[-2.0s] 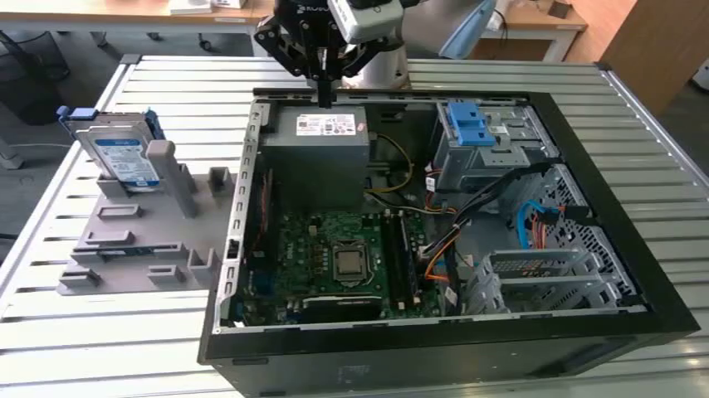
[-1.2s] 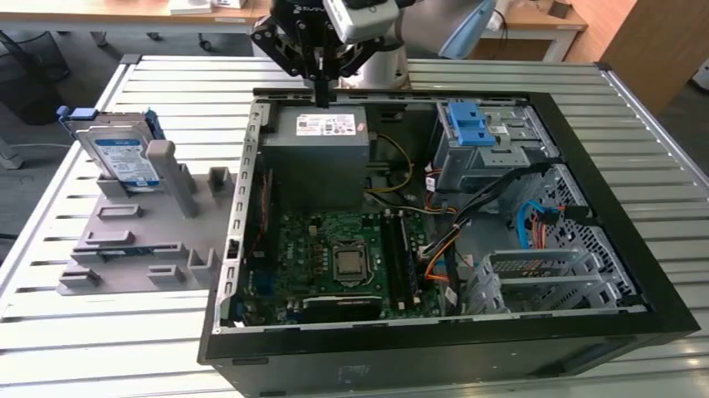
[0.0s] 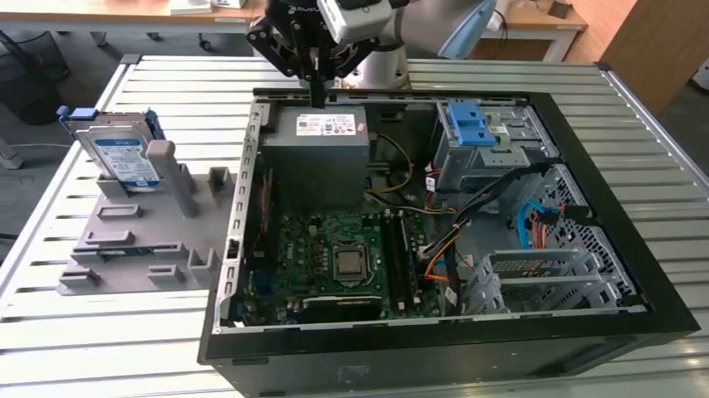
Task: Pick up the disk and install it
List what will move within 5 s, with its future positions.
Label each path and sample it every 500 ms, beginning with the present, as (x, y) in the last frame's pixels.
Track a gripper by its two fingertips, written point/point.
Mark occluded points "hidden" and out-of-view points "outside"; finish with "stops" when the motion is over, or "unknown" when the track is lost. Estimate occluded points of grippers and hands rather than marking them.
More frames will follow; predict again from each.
gripper: (321, 104)/(321, 104) (320, 104)/(319, 104) (318, 105)/(317, 105) (317, 105)/(316, 105) (315, 105)/(315, 105) (313, 105)/(313, 105) (311, 105)/(311, 105) (309, 105)/(309, 105) stops

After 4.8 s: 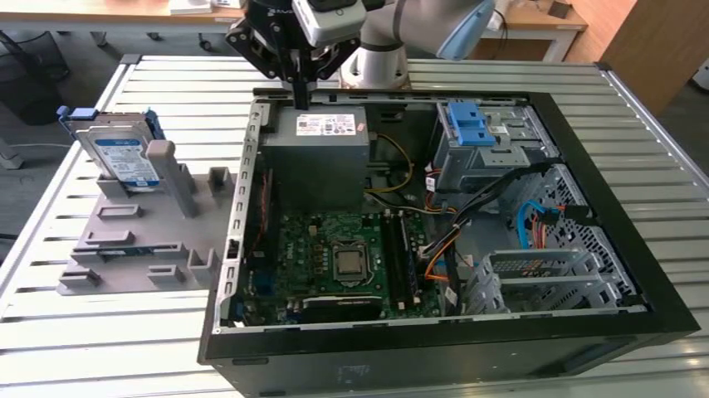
gripper: (305, 106)/(305, 106) (304, 106)/(303, 106) (302, 106)/(302, 106) (300, 106)/(300, 106) (298, 107)/(298, 107) (297, 107)/(296, 107) (295, 107)/(294, 107) (293, 107)/(292, 107) stops

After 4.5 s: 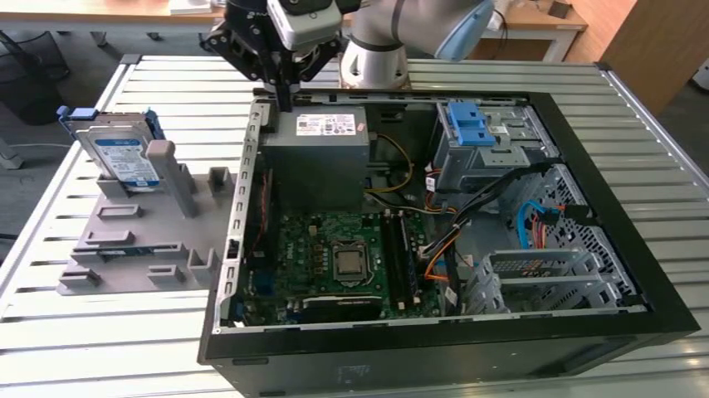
gripper: (290, 108)/(289, 108) (288, 108)/(287, 108) (285, 108)/(285, 108) (283, 108)/(283, 108) (281, 108)/(280, 108) (278, 109)/(278, 109) (276, 109)/(275, 109) (273, 109)/(272, 109) (271, 109)/(270, 109) stops

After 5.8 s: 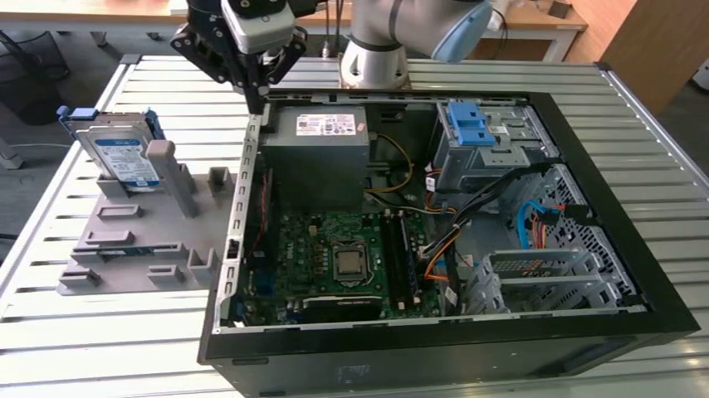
gripper: (261, 110)/(260, 110) (258, 110)/(258, 110) (256, 110)/(255, 110) (254, 111)/(253, 111) (252, 111)/(251, 111) (249, 111)/(248, 111) (242, 111)/(242, 111) (234, 112)/(233, 112) (226, 112)/(226, 112) (220, 112)/(219, 112) (211, 112)/(210, 112)

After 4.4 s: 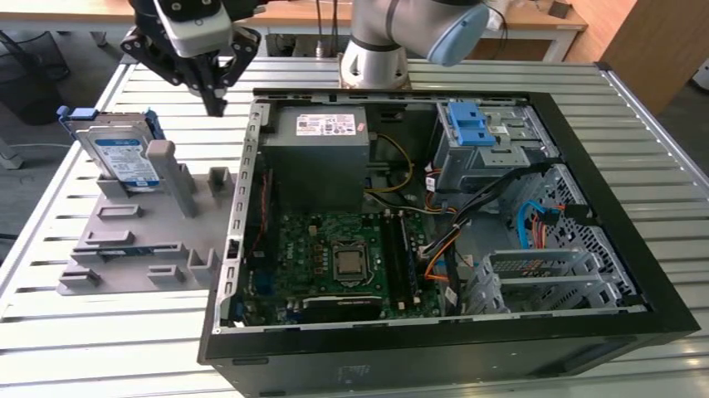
gripper: (221, 112)/(220, 112) (212, 112)/(212, 112) (208, 113)/(208, 113) (207, 113)/(207, 113) (206, 113)/(206, 113) stops

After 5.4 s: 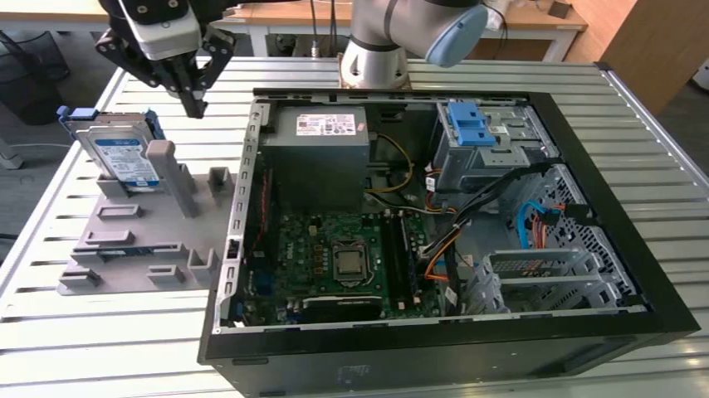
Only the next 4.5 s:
gripper: (200, 114)/(200, 114) (200, 114)/(199, 114) (199, 114)/(198, 114) (198, 114)/(197, 114) (195, 114)/(194, 114) (191, 112)/(190, 112) (182, 110)/(181, 110) (177, 110)/(177, 110) stops

